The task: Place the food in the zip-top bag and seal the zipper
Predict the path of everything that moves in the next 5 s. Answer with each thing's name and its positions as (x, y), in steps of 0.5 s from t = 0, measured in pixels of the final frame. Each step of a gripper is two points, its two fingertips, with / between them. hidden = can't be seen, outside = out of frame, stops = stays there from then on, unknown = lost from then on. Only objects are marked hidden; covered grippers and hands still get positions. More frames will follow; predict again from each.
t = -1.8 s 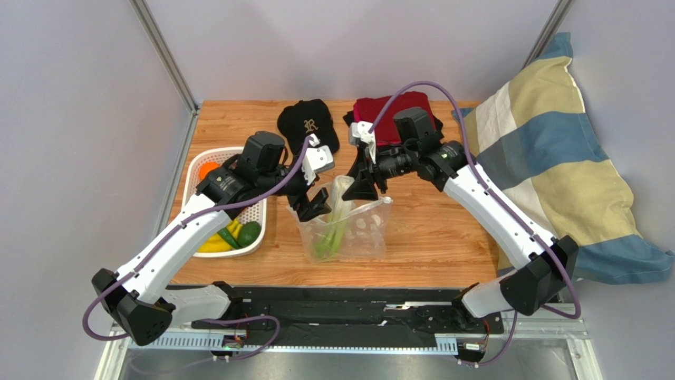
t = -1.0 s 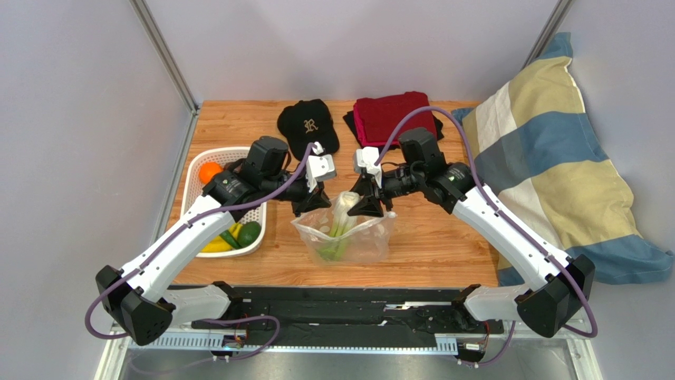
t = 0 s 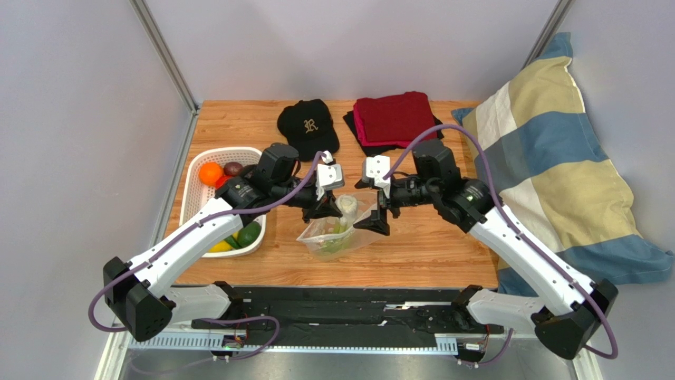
robot's left gripper: (343, 213)/(343, 213) (339, 217)/(339, 217) (340, 213)/(341, 217) (329, 199)/(333, 220) (316, 198)/(320, 212) (324, 225)/(326, 236) (341, 206)/(345, 226) (359, 209)/(362, 227) (361, 227)/(361, 227) (355, 220)/(359, 236) (329, 189)/(338, 217)
robot's right gripper: (354, 225)/(354, 188) (378, 230)/(383, 197) (377, 214)/(378, 213) (374, 212)/(374, 210) (372, 215)/(372, 213) stops

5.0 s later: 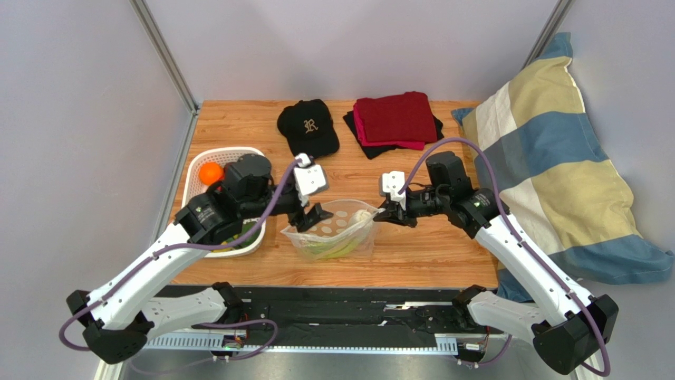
bright red apple: hidden (228, 187) (228, 188) (227, 187) (218, 146) (284, 186) (330, 216) (312, 236) (306, 242) stops
dark red apple: hidden (250, 177) (250, 177) (250, 177) (250, 178) hidden hidden (250, 179) (250, 179) (255, 180) (294, 172)
robot's left gripper: (324, 187)/(333, 214) (216, 184)/(243, 197) (211, 180)/(236, 185) (220, 189)/(242, 193) (205, 149)/(230, 157) (311, 175)/(321, 202) (320, 203)/(328, 232) (274, 158)/(297, 177) (231, 171)/(254, 172) (238, 179)/(257, 179) (247, 149)/(264, 155)

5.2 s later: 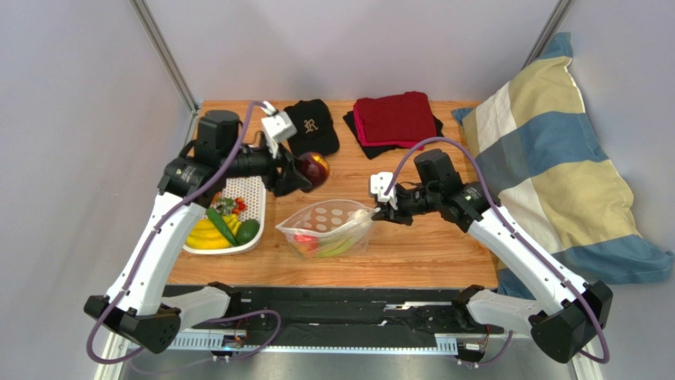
dark red apple: (312, 169) (327, 221) (330, 229) stops
orange: hidden (206, 186) (207, 189) (207, 189) (211, 190) (249, 186) (315, 189) (325, 220) (335, 230) stops
robot's left gripper: (300, 164)/(310, 181) (317, 199)/(326, 227) (239, 155)/(265, 164) (199, 177)/(225, 181) (203, 186)/(226, 191) (231, 154)/(252, 163) (323, 188)/(329, 211) (313, 196)/(325, 222) (245, 171)/(268, 182) (220, 202)/(241, 207) (211, 204)/(232, 208)

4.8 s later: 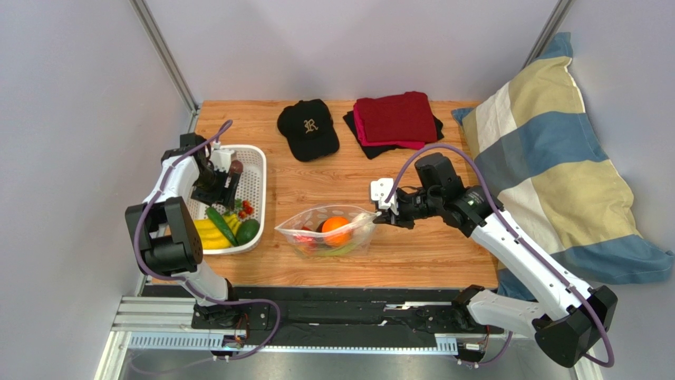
small purple fruit: (234, 168) (234, 168) (233, 168) (232, 168) (233, 169) (262, 144) (301, 183) (318, 208) (317, 213) (314, 223) (310, 229)
robot's left gripper: (212, 205)/(233, 209) (218, 200)/(236, 202) (215, 171)/(238, 173) (219, 166)/(240, 167) (225, 170)/(241, 171) (234, 145)/(251, 150) (311, 188)/(319, 203) (305, 203)/(315, 217) (312, 208)/(318, 223) (305, 197)/(318, 221) (334, 189)/(338, 222)

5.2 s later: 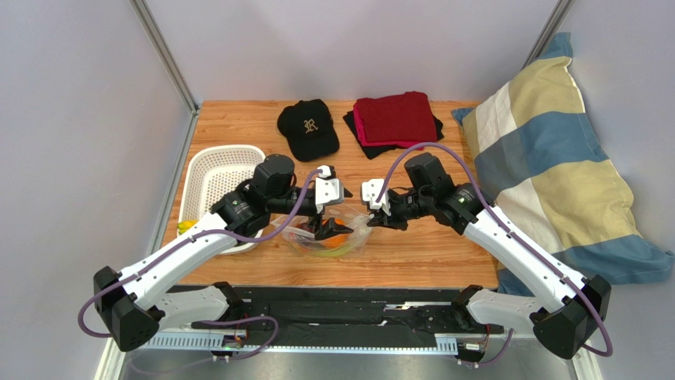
clear zip-top bag: (325, 229) (327, 230) (326, 230) (326, 230) (324, 230) (324, 230) (325, 230) (328, 230) (333, 230) (338, 228) (342, 233)
green and white celery stalk: (339, 241) (339, 241) (339, 240) (338, 239) (337, 239) (338, 239) (339, 239) (343, 238) (350, 237) (355, 235) (360, 241)
bright red apple: (302, 237) (303, 237) (300, 237) (297, 237) (297, 237) (299, 238) (301, 239) (305, 240) (310, 239) (315, 236) (318, 242)
dark red apple: (321, 231) (321, 231) (319, 231) (317, 231) (317, 231) (318, 231) (319, 231) (321, 231) (326, 230) (333, 228) (337, 235)
orange: (332, 232) (332, 233) (331, 232) (329, 230) (329, 230) (329, 230) (329, 229) (335, 227) (341, 224) (348, 220) (352, 225)
small purple fruit: (309, 230) (309, 231) (307, 232) (305, 233) (305, 233) (305, 233) (306, 233) (310, 233) (316, 231) (321, 228) (324, 233)
robot's left gripper: (352, 196)/(353, 230) (363, 199)/(364, 224) (363, 214)/(363, 214) (359, 213)/(359, 213) (359, 213)/(359, 213) (363, 201)/(364, 210) (370, 202)/(371, 219) (370, 210)/(370, 210) (338, 208)/(338, 208) (294, 201)/(294, 201) (283, 213)/(283, 213)
robot's right gripper: (367, 224)/(367, 222) (366, 223)/(366, 221) (367, 220)/(367, 218) (369, 227)/(371, 206) (365, 214)/(365, 211) (364, 214)/(364, 214) (366, 215)/(366, 215) (369, 214)/(369, 214) (378, 209)/(378, 209) (389, 207)/(389, 207) (394, 209)/(394, 209)

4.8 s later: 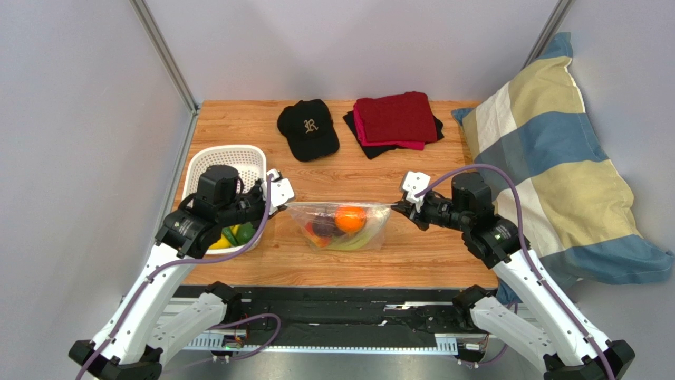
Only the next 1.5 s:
clear zip-top bag: (340, 226) (344, 242) (353, 228) (355, 217)
green and white celery stalk: (358, 234) (364, 248) (368, 241) (369, 233)
bright red apple: (317, 233) (319, 253) (329, 247) (332, 236)
dark red apple: (335, 227) (340, 244) (351, 236) (354, 228)
orange: (351, 218) (353, 232) (360, 216) (363, 203)
small purple fruit: (324, 226) (325, 242) (334, 226) (337, 214)
robot's left gripper: (284, 205)/(284, 205) (284, 218)/(284, 218) (300, 208)/(300, 208) (306, 180)/(308, 183)
robot's right gripper: (392, 206)/(392, 206) (397, 214)/(397, 214) (396, 206)/(396, 206) (395, 183)/(395, 183)

